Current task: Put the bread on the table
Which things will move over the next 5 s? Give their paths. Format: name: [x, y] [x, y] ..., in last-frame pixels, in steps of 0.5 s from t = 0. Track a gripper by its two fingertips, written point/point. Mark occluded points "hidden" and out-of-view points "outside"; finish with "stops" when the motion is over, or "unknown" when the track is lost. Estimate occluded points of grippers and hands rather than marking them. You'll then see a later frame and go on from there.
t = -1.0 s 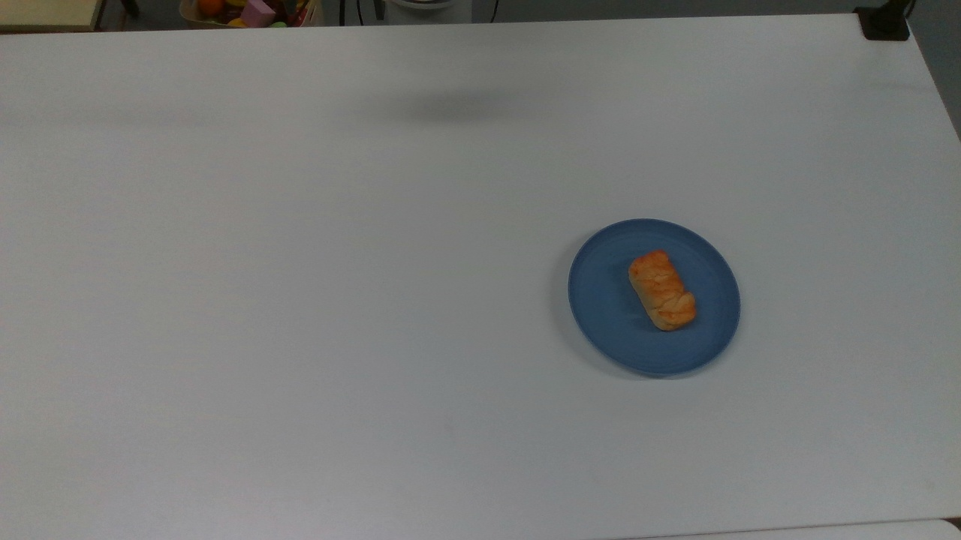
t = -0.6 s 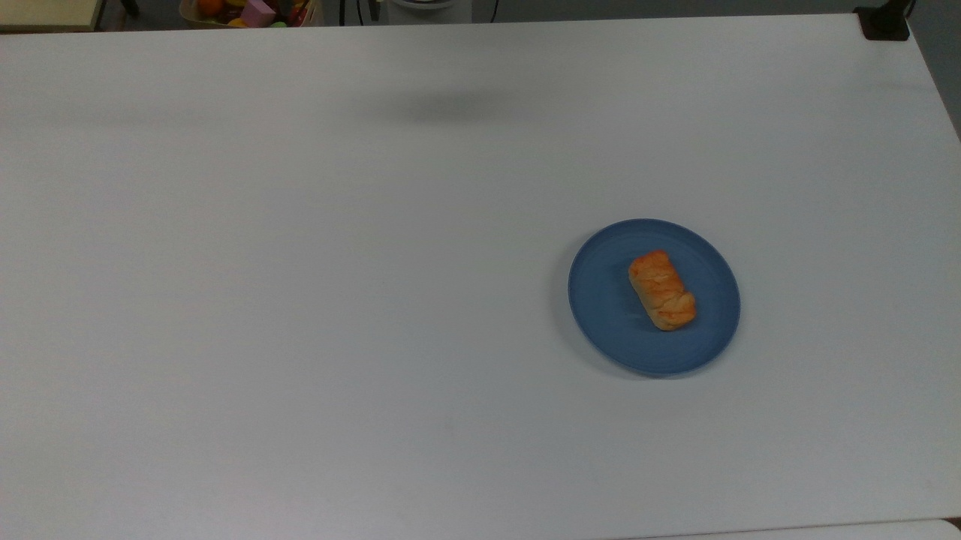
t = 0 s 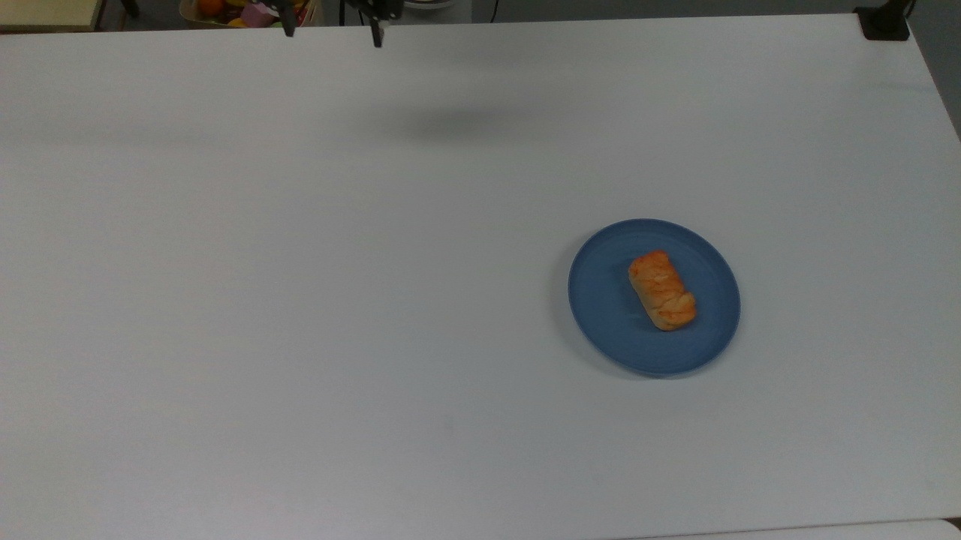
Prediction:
golden bread pastry: [662, 289] [662, 289] [662, 289] [662, 289] [662, 289] [666, 290] [674, 293] [676, 280] [651, 258] [510, 287] [373, 307]
gripper: [299, 30]/[378, 40] [448, 125]/[530, 132] [579, 197]/[656, 192] [627, 255]/[696, 245] [627, 292]/[692, 281] [631, 294]/[692, 283] [655, 294]/[688, 286] [673, 283]/[691, 279] [648, 251]/[670, 248] [498, 285]/[520, 284] [346, 304]/[370, 306]

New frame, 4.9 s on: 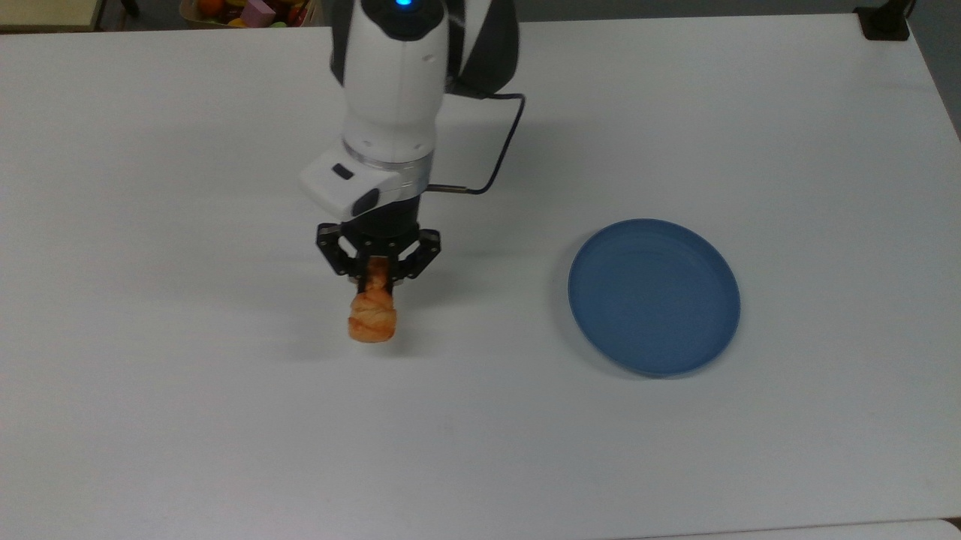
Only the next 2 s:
golden bread pastry: [374, 299] [370, 328] stops
gripper: [360, 293]/[384, 295] [354, 325]/[384, 326] [335, 318]/[403, 321] [317, 274]/[391, 281] [300, 118]/[381, 129]

